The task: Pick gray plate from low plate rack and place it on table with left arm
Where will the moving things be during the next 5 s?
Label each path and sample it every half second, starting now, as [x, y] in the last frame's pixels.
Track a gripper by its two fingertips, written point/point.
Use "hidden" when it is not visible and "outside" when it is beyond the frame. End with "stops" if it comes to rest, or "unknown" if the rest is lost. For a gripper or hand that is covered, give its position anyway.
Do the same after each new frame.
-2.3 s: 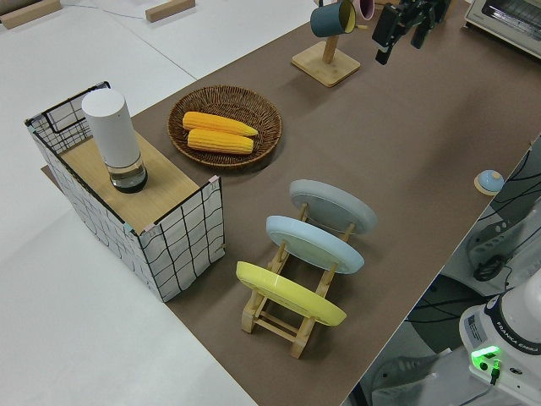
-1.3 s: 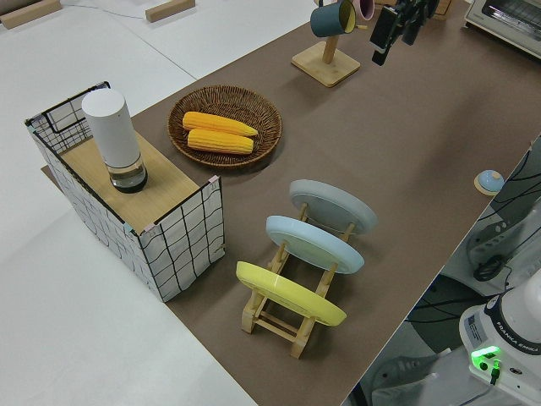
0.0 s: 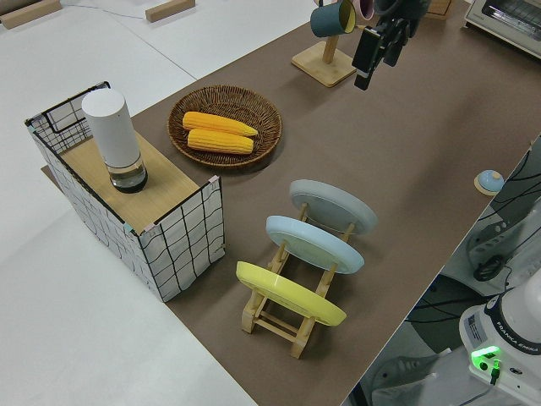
gray plate: [333, 207] [333, 207] [333, 207] [333, 207] [333, 207] [333, 207] [334, 205] [337, 200] [357, 178] [386, 148] [411, 129]
robot's left gripper: [370, 89]/[340, 114] [363, 112]/[332, 140] [351, 141]/[322, 169] [348, 165]/[320, 193] [347, 181]/[321, 209] [346, 188]/[322, 214] [335, 202]/[331, 206] [336, 199]/[333, 203] [348, 174]/[345, 177] [379, 139]/[376, 142] [416, 113]/[413, 117]

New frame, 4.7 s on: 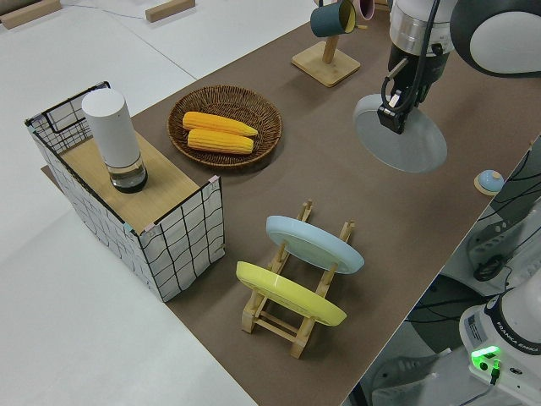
gray plate: [400, 134] [420, 125] [429, 127] [423, 139] hidden hidden hidden [401, 173] stops
robot's left gripper: [399, 127]/[396, 131] [425, 113]/[422, 117] [420, 129]/[417, 133] [417, 144]/[414, 148] [411, 154]/[408, 158] [399, 165]/[396, 168] [395, 167]/[390, 172] [396, 155]/[372, 178] [383, 136]/[353, 161] [386, 86]/[352, 109] [398, 63]/[362, 80]

